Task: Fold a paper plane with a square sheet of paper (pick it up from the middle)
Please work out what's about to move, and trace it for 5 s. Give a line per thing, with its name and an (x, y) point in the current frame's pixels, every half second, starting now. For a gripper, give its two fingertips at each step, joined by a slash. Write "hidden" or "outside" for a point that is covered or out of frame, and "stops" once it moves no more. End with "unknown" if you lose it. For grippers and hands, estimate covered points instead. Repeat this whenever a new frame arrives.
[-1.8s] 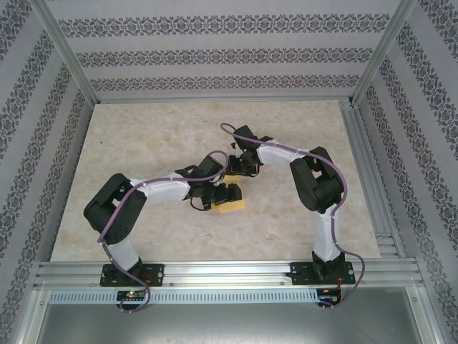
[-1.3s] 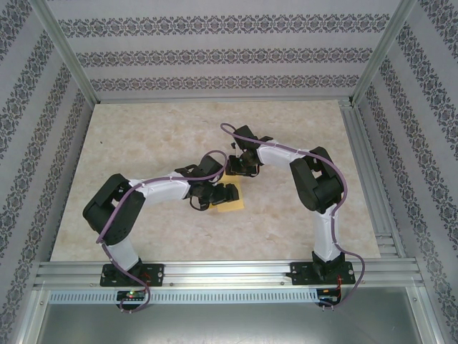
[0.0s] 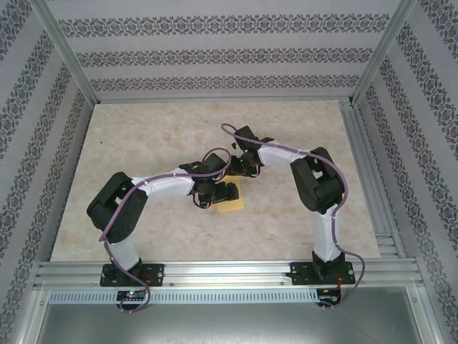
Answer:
robot's left gripper: (208, 197)/(228, 192) (210, 200)/(230, 195) (214, 200)/(232, 196) (215, 200)/(233, 195) (218, 198)/(229, 194) (215, 196)/(220, 195) (213, 200)/(216, 199) (214, 200)/(220, 199) (221, 194)/(230, 191) (223, 190)/(234, 186) (225, 189)/(229, 187)
robot's right gripper: (227, 176)/(234, 177) (227, 176)/(233, 176) (227, 176)/(233, 176) (227, 176)/(233, 177) (227, 176)/(233, 176) (227, 176)/(233, 177) (231, 182)/(236, 183) (233, 188)/(237, 188) (233, 188)/(236, 189) (231, 186)/(237, 188) (236, 186)/(242, 187)

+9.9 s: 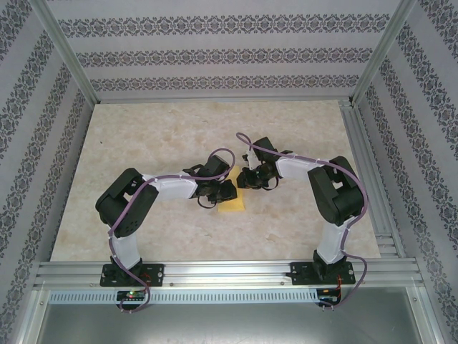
robot's right gripper: (236, 189)/(239, 189) (236, 190)/(239, 190) (237, 191)/(239, 191) (237, 191)/(238, 191) (236, 190)/(237, 190) (234, 188)/(238, 188) (237, 197)/(239, 197) (237, 205)/(238, 206) (238, 207)/(239, 207) (236, 206)/(237, 206) (236, 211)/(238, 211)

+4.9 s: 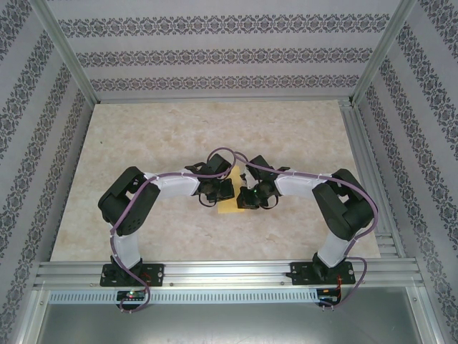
robot's left gripper: (223, 191)/(225, 190) (223, 191)/(225, 190) (224, 191)/(225, 190) (224, 190)/(226, 190) (226, 183)/(229, 182) (223, 189)/(225, 188) (217, 185)/(220, 184) (209, 177)/(212, 177) (222, 186)/(224, 186) stops
robot's right gripper: (236, 210)/(238, 210) (238, 210)/(239, 211) (236, 206)/(237, 206) (237, 209)/(237, 209) (237, 209)/(237, 209) (237, 209)/(238, 209) (238, 209)/(238, 209) (238, 208)/(238, 208) (235, 199)/(236, 199) (233, 199)/(234, 200) (233, 203)/(234, 203)

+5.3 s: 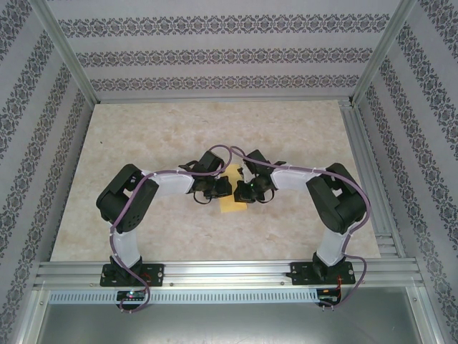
yellow folded paper: (231, 188) (231, 188) (231, 188) (231, 188) (231, 188) (232, 188) (232, 188) (232, 187) (232, 187) (225, 177) (192, 166)
robot's left gripper: (222, 188)/(224, 187) (222, 188)/(224, 188) (219, 183)/(226, 181) (210, 188)/(221, 185) (215, 189)/(225, 185) (220, 188)/(227, 185) (220, 187)/(228, 183) (222, 183)/(227, 181) (222, 183)/(223, 182) (213, 168)/(213, 168) (183, 151)/(183, 151)
robot's right gripper: (234, 204)/(235, 204) (242, 213)/(243, 213) (242, 197)/(247, 198) (235, 191)/(241, 191) (235, 190)/(237, 190) (236, 190)/(238, 191) (239, 192)/(241, 193) (239, 192)/(241, 193) (239, 191)/(243, 192) (247, 168)/(264, 171) (257, 168)/(278, 171)

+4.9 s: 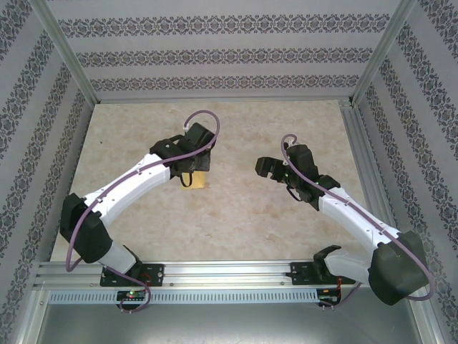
yellow folded paper: (194, 166) (184, 168) (197, 172) (207, 176) (210, 178) (215, 180) (223, 182) (230, 184) stops
robot's left gripper: (189, 153)/(190, 153) (184, 158)/(184, 158) (203, 170)/(205, 170) (206, 169)/(217, 172) (182, 173)/(197, 172) (191, 183)/(196, 181) (197, 185)/(201, 184) (213, 189)/(218, 187) stops
robot's right gripper: (256, 168)/(277, 171) (260, 168)/(281, 172) (262, 169)/(283, 174) (264, 170)/(284, 176) (226, 180)/(243, 187) (219, 182)/(235, 189) (224, 183)/(240, 191) (233, 194)/(246, 200) (232, 197)/(242, 202) (232, 203)/(241, 208) (234, 203)/(236, 204)

